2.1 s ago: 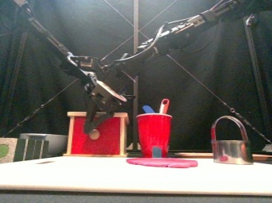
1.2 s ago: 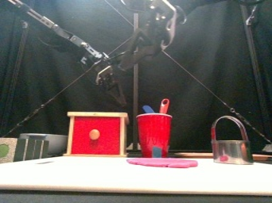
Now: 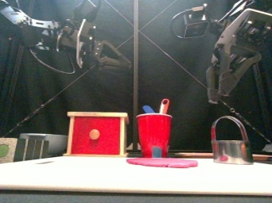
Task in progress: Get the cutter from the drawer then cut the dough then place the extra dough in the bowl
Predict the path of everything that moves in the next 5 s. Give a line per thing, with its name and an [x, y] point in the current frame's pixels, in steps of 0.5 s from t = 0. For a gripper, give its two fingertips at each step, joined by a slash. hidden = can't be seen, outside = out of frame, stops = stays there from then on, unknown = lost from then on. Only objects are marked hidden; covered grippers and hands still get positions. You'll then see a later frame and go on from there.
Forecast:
round metal cutter with handle: [232, 143] [232, 143] [232, 143] [219, 133] [187, 122] [169, 132] [165, 135] [162, 137] stops
left gripper: [130, 65]/[129, 67] [128, 67]/[127, 69] [126, 69]/[125, 71] [125, 72]/[123, 74] [117, 77]/[116, 79] [107, 81]/[106, 83] [106, 83]/[104, 85] [104, 84]/[103, 87] [109, 76]/[107, 79] [120, 73]/[118, 76] [135, 75]/[133, 79]
right gripper: [223, 95]/[213, 103] [231, 119]/[218, 122] [232, 131]/[221, 131] [217, 125]/[213, 123] [185, 113]/[183, 112] [166, 123]/[165, 121] [162, 126]/[162, 125] [157, 129]/[159, 127] [156, 114]/[155, 117] [162, 90]/[156, 102] [173, 88]/[166, 100]

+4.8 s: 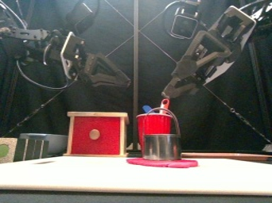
left gripper: [130, 82]/[128, 85] [143, 63]/[141, 67] [149, 79]/[145, 87] [152, 96]/[147, 106] [153, 113]/[146, 122] [154, 121]/[147, 128] [152, 126]/[148, 131] [151, 130]/[148, 134] [151, 131]/[147, 134] [151, 132]/[147, 136] [151, 134]/[147, 137]
right gripper: [174, 78]/[164, 95] [172, 104]/[171, 108] [176, 103]/[172, 112] [178, 104]/[172, 116] [175, 118]/[170, 125] [171, 129]/[169, 131] [171, 131]/[170, 132] [170, 131]/[169, 133] [170, 132]/[168, 134] [170, 134]/[168, 135] [170, 135]/[168, 136]

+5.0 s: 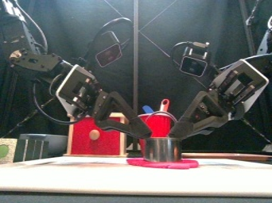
right gripper: [170, 135]/[168, 136] [169, 136]/[168, 137] [168, 136]/[167, 137] [168, 137]/[167, 137] [168, 137]/[167, 138] [168, 137]/[167, 138] [168, 138]/[166, 138] [165, 140]/[163, 139] [162, 142]/[159, 140] [164, 141]/[162, 139] [163, 137]/[161, 135]

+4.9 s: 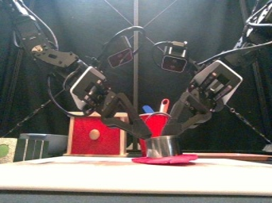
round metal cutter with handle: [162, 138] [162, 136] [160, 138] [159, 139] [159, 139] [159, 139] [159, 139] [159, 136] [158, 116] [156, 97] [203, 109]
pink dough sheet: [165, 159] [168, 159] [162, 161] [159, 162] stops
round pink dough disc: hidden hidden hidden hidden hidden hidden hidden hidden hidden [156, 115] [204, 127]
left gripper: [151, 135]/[148, 138] [150, 135]/[147, 138] [155, 117]/[150, 120] [149, 113]/[145, 117] [139, 124]/[136, 127] [140, 152]/[137, 154] [139, 156]/[136, 157] stops
right gripper: [163, 137]/[161, 135] [163, 136]/[161, 134] [166, 132]/[161, 136] [163, 129]/[157, 134] [155, 125]/[151, 130] [153, 120]/[152, 123] [153, 121]/[152, 124] [152, 124]/[151, 125] [153, 106]/[152, 106] [155, 88]/[153, 86] [198, 99]/[195, 97]

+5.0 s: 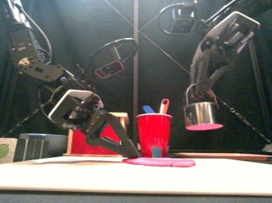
round metal cutter with handle: [203, 109] [220, 136] [225, 142] stops
pink dough sheet: [159, 162] [145, 161] [143, 159] [142, 160] [142, 161] [142, 161] [142, 161] [142, 161] [134, 134] [119, 102] [92, 79]
round pink dough disc: [204, 127] [223, 155] hidden hidden hidden hidden hidden hidden hidden hidden hidden
left gripper: [138, 156]/[136, 158] [125, 153]/[123, 155] [123, 147]/[125, 147] [126, 133]/[129, 131] [134, 139]/[138, 137] [131, 155]/[136, 152] [131, 159]/[134, 156] [132, 159]/[134, 157] [129, 120]/[131, 118] [116, 81]/[119, 80] [90, 65]/[93, 63]
right gripper: [198, 99]/[195, 97] [212, 123]/[209, 122] [218, 123]/[205, 127] [213, 117]/[199, 124] [208, 116]/[195, 122] [207, 118]/[194, 124] [207, 119]/[194, 125] [207, 120]/[195, 126] [207, 120]/[194, 126] [207, 120]/[195, 126] [208, 122]/[196, 128]

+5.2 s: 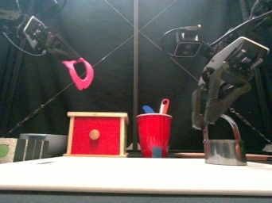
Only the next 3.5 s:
pink dough sheet: [79, 73] [59, 102] [55, 128] hidden hidden hidden hidden hidden
left gripper: [78, 61]/[81, 59] [59, 88]/[62, 87] [56, 114]/[59, 112] [48, 122]/[54, 119] [74, 91]/[77, 85] [85, 52]/[86, 61] [94, 61]/[96, 69] [105, 71]/[107, 79]
right gripper: [209, 123]/[196, 129] [210, 125]/[198, 131] [210, 126]/[198, 131] [210, 126]/[198, 131] [197, 119]/[187, 125] [161, 81]/[156, 93] [156, 70]/[152, 81] [158, 69]/[153, 81]

